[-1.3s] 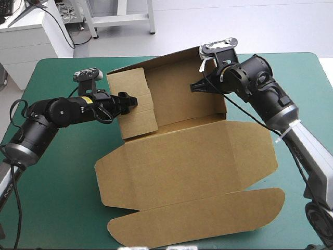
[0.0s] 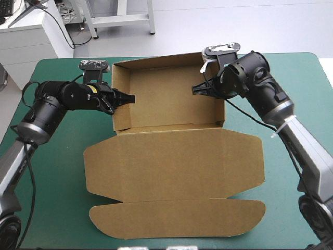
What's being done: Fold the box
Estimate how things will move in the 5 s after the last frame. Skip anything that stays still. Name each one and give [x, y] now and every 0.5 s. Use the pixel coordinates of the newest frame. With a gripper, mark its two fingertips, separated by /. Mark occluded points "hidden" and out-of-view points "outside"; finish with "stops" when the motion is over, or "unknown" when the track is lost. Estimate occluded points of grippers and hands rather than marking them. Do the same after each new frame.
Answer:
brown cardboard box: [173, 149] [178, 161] [180, 164] [176, 166] [174, 166] [174, 166] [174, 166] [174, 168] [175, 169] [213, 159] [251, 148]
left gripper: [126, 103]/[121, 104] [135, 113]/[131, 113] [140, 116]/[136, 116] [146, 118]/[132, 117] [148, 93]/[129, 93] [138, 73]/[121, 69] [113, 126]/[104, 112] [95, 184]/[91, 159] [85, 227]/[82, 193] stops
right gripper: [214, 96]/[220, 95] [218, 107]/[223, 107] [221, 113]/[225, 113] [214, 115]/[231, 115] [215, 98]/[240, 98] [227, 100]/[253, 101] [218, 117]/[245, 120] [214, 125]/[233, 128] [220, 131]/[225, 131] [262, 125]/[265, 126] [303, 120]/[304, 122]

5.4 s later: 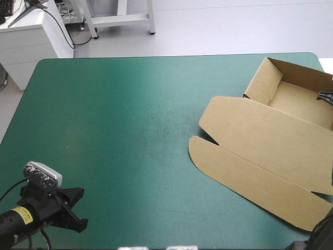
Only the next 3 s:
left gripper: [85, 226]/[83, 191] [86, 225]/[83, 190] [87, 224]/[83, 189] [83, 234]/[79, 194] [80, 245]/[75, 200] [82, 247]/[77, 202] [82, 247]/[77, 202]
right gripper: [332, 117]/[332, 118] [325, 103]/[332, 108] [317, 92]/[332, 100] [291, 144]/[307, 132] [266, 196]/[282, 165] [264, 224]/[284, 184] [265, 223]/[285, 184]

